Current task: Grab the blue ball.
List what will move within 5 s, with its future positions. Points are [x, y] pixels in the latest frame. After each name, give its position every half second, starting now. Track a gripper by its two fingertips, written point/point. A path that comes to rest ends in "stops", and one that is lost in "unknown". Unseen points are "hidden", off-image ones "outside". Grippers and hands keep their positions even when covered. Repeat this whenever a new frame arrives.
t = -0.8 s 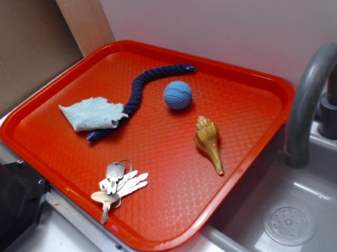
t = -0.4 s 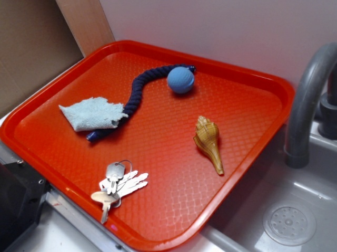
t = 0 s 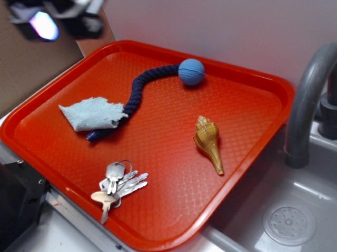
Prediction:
blue ball: [192, 72] [201, 68] [201, 68] [201, 68] [201, 69] [184, 57] [136, 34] [105, 22] [102, 19] [101, 17] [101, 17]
robot's right gripper: [61, 40]/[97, 38] [155, 52]/[186, 59] [184, 52]/[210, 63] [188, 58]/[214, 71] [197, 64]/[218, 77] [195, 63]/[211, 72] [126, 33]/[140, 39] [98, 18]/[111, 23] stops

